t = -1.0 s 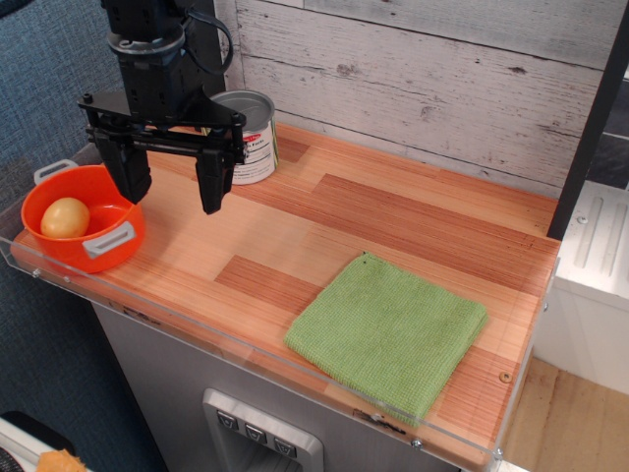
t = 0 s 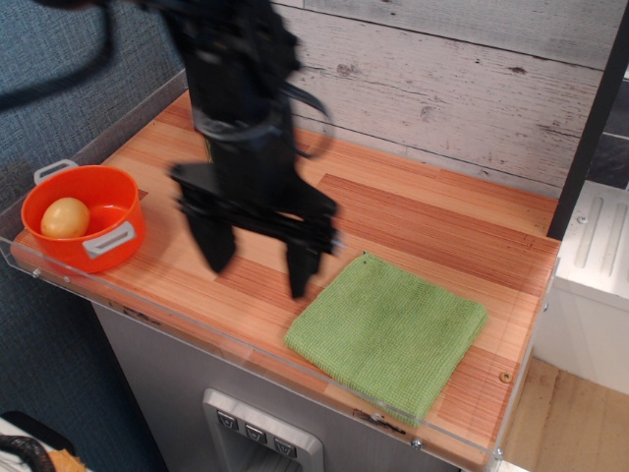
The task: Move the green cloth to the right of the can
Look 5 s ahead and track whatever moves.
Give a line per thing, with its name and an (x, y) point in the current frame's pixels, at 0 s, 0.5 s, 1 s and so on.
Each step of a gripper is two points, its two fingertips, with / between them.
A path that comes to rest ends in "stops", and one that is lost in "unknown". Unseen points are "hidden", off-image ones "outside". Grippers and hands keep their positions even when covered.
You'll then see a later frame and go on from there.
green cloth: (387, 332) (387, 332) (395, 324) (380, 287) (358, 237) (349, 196) (347, 184) (327, 190) (317, 197) stops
black robot gripper: (218, 272)/(298, 297) (320, 340)/(347, 349) (357, 359)/(371, 365) (344, 321)/(357, 326) (324, 268)/(337, 273) (318, 226)/(331, 231) (318, 213)/(330, 217) (290, 203)/(319, 211) (282, 148)/(344, 162) (274, 134)/(342, 146) (272, 162)/(350, 177)

